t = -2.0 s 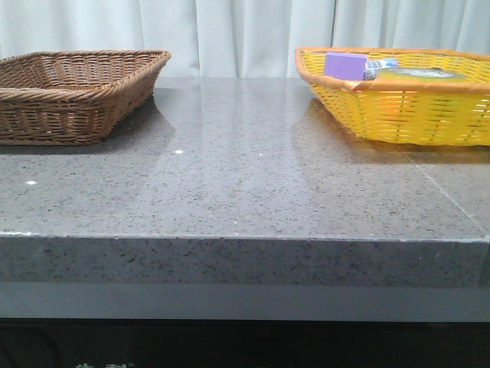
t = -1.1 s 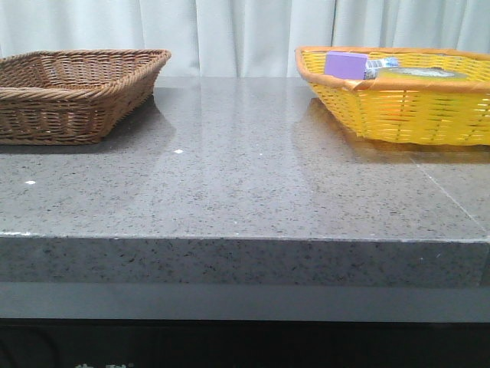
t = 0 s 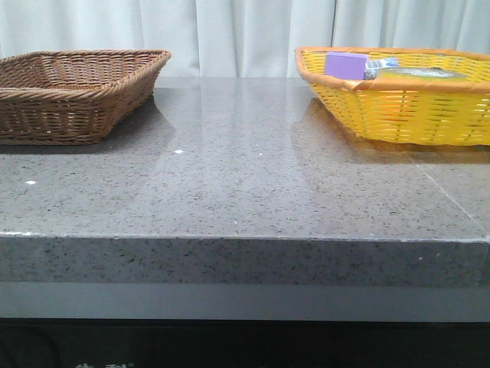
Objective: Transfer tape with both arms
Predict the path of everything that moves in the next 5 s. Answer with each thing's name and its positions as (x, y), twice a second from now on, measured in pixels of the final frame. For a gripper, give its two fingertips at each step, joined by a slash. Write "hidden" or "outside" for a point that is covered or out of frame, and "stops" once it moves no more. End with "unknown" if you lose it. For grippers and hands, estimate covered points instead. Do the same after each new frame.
yellow tape roll: (423, 93) (423, 93) (423, 93) (423, 93) (423, 93) (422, 93) (423, 85) (427, 58) hidden (227, 2) (224, 76)
robot's right gripper: outside outside outside outside (455, 30)/outside (433, 77)/(470, 81) (439, 87)/(457, 89) (447, 23)/(465, 26) outside outside (239, 68)/(253, 68)

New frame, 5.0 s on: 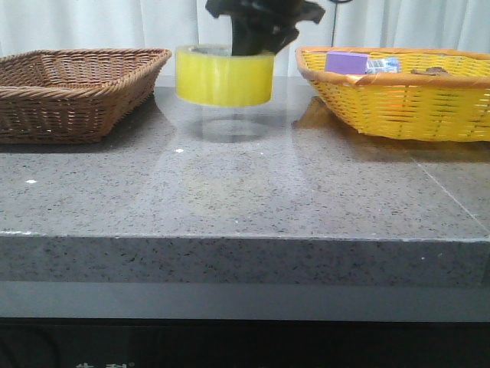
yellow tape roll: (224, 76) (227, 88) (209, 94) (210, 110) (207, 118) stops
robot's left gripper: outside outside outside outside outside outside outside outside outside (129, 26)/(155, 30) (171, 56)/(192, 64)
robot's right gripper: (239, 68)/(253, 68) (242, 78)/(256, 78) (225, 82)/(240, 81) (224, 84)/(242, 83) outside outside outside outside stops

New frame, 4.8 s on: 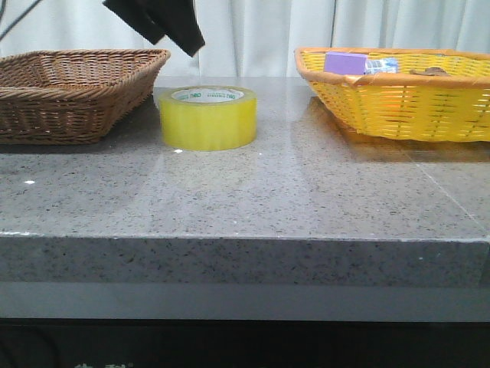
yellow tape roll: (207, 118) (207, 118) (206, 117) (206, 85) (196, 6) (117, 10) (38, 15) (60, 68) (63, 87) stops
robot's left gripper: (158, 39)/(182, 44) (180, 85)/(200, 96) (185, 111)/(196, 117) (184, 72)/(193, 75) outside outside outside/(3, 10) (22, 69)/(35, 70) (13, 67)/(43, 69) outside outside

